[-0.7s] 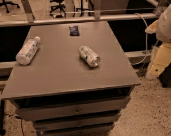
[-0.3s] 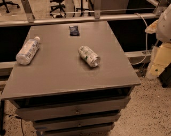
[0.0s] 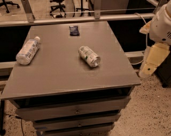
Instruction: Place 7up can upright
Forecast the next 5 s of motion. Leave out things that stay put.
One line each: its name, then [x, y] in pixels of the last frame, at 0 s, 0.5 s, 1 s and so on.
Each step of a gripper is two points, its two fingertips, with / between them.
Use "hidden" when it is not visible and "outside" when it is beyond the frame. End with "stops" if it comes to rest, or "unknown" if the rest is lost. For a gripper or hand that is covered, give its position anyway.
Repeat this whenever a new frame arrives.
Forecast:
white and green 7up can: [89, 56] [89, 56] [89, 56] [89, 56] [89, 56] [89, 56] [89, 56] [89, 55] [89, 53] [89, 48] [90, 43]
robot gripper with yellow fingers: [143, 75]/[141, 31] [116, 69]/[122, 30] [95, 63]/[107, 31] [85, 59]/[101, 33] [80, 59]/[98, 36] [77, 60]/[96, 40] [75, 62]/[96, 44] [75, 60]/[95, 46] [77, 54]/[91, 44] [79, 47]/[89, 41] [80, 41]/[89, 35]

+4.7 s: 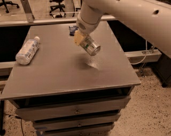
white and green 7up can: [89, 45] [90, 42] [92, 39] [93, 38] [93, 39] [93, 43] [92, 47] [92, 51] [91, 54] [91, 56] [92, 56]
robot gripper with yellow fingers: [79, 44]/[89, 38] [81, 40]/[89, 33] [83, 35]/[89, 28] [85, 33]/[90, 25] [88, 35]/[93, 25] [89, 40]/[92, 28] [89, 45]/[91, 32] [89, 50]/[90, 36] [89, 53]/[89, 40] [88, 56]/[89, 42] [96, 63]/[94, 39]

